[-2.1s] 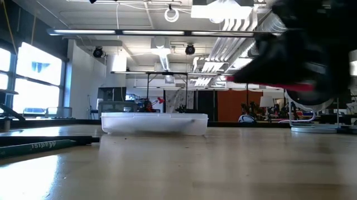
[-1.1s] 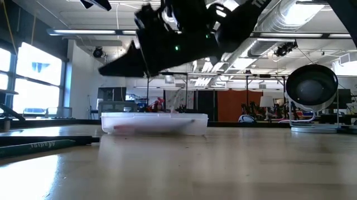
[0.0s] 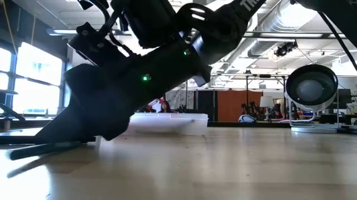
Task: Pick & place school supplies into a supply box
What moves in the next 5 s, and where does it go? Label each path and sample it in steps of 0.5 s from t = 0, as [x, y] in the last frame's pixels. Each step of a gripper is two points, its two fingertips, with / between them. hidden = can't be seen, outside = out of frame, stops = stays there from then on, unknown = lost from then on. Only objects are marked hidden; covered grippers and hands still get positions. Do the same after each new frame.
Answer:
dark purple crayon: [45, 140] [66, 106] [130, 92] [158, 112] [153, 128] stops
dark green crayon: [45, 149] [44, 150] [42, 151] [42, 151] [42, 151] [42, 151] [42, 151] [43, 151] [44, 147] [58, 135] [76, 122]
robot's left gripper: [108, 8]/[107, 6] [107, 8]/[107, 7] [109, 5]/[108, 3] [108, 5]/[108, 4] [96, 19]/[96, 18] outside [53, 108]/[54, 103] [60, 117]/[70, 108] [57, 146]/[68, 143] [55, 156]/[61, 156] [93, 119]/[93, 119]
robot's right gripper: [51, 166]/[57, 160] [63, 120]/[64, 119] [164, 97]/[165, 97] [171, 103]/[172, 101] [183, 62]/[183, 61] [219, 4]/[216, 6] [224, 7]/[221, 9] [226, 11]/[223, 12] [233, 17]/[229, 18] [236, 16]/[232, 18] [236, 16]/[232, 18]

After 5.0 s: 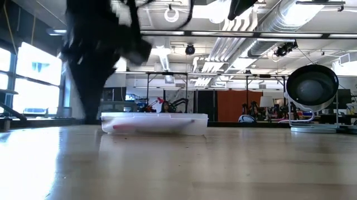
dark green crayon: [76, 122] [82, 146] [78, 157] [75, 161] stops
black crayon: hidden hidden hidden hidden hidden hidden [218, 70] [175, 101] [160, 112] hidden hidden
robot's left gripper: [93, 119]/[93, 119] [140, 87]/[140, 87] [102, 57]/[102, 57] [96, 20]/[97, 19] [97, 20]/[97, 19] [96, 20]/[97, 19] [99, 20]/[100, 19] [102, 19]/[103, 18] stops
robot's right gripper: [236, 16]/[232, 18] [237, 14]/[233, 17] [310, 31]/[284, 37] outside outside outside [197, 50]/[197, 50] [173, 114]/[173, 113] [150, 99]/[152, 97] [123, 67]/[119, 69] [123, 145]/[116, 131]

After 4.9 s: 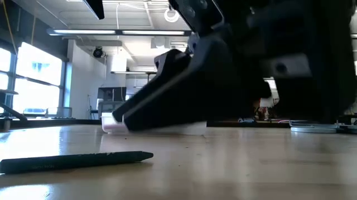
dark green crayon: [76, 161] [76, 161] [84, 155] [120, 130] [150, 111] hidden hidden hidden hidden hidden hidden
robot's left gripper: [103, 19]/[103, 18] [102, 19]/[103, 18] [102, 19]/[102, 18] [102, 19]/[103, 18] [104, 19]/[104, 18] [106, 17]/[106, 17] [109, 24]/[110, 25] [112, 81]/[112, 81] [129, 98]/[129, 98] [135, 120]/[135, 120] [150, 120]/[150, 120]
robot's right gripper: [124, 120]/[117, 113] [120, 192]/[117, 173] [113, 166]/[113, 164] [138, 77]/[139, 77] [152, 108]/[153, 107] [151, 106]/[154, 104] [169, 66]/[172, 65] [190, 85]/[190, 85] [177, 82]/[177, 82] [176, 101]/[176, 101] [183, 132]/[183, 132]

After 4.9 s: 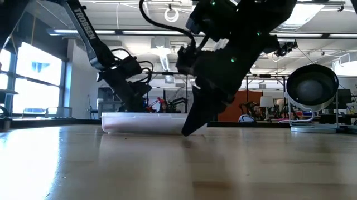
red crayon: [133, 128] [133, 129] [135, 129] [139, 128] [143, 128] stops
dark purple crayon: [153, 128] [157, 129] [160, 129] [162, 128] stops
translucent plastic supply box: [155, 124] [161, 123] [165, 122] [167, 120] stops
robot's left gripper: [149, 119]/[149, 119] [152, 119]/[152, 119] [159, 94]/[159, 94] [167, 67]/[167, 67] [156, 75]/[156, 75] [155, 74]/[155, 74] [143, 85]/[144, 85] [136, 101]/[136, 101] [134, 114]/[134, 114] [130, 70]/[130, 70] [80, 17]/[80, 16]
robot's right gripper: [182, 132]/[182, 132] [185, 133]/[185, 133] [186, 134]/[186, 134] [186, 132]/[186, 132] [185, 133]/[185, 133] [151, 94]/[151, 94] [157, 74]/[157, 74] [181, 101]/[181, 101] [182, 106]/[182, 106] [183, 39]/[183, 39] [240, 18]/[240, 18]

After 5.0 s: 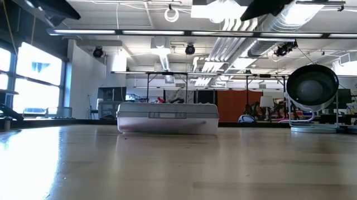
robot's left gripper: [80, 17]/[80, 16] [80, 32]/[80, 31] [82, 40]/[82, 40] [83, 40]/[82, 40] [77, 42]/[77, 41] [79, 46]/[74, 42] stops
robot's right gripper: [240, 18]/[240, 18] [280, 10]/[280, 10] [296, 23]/[296, 23] stops

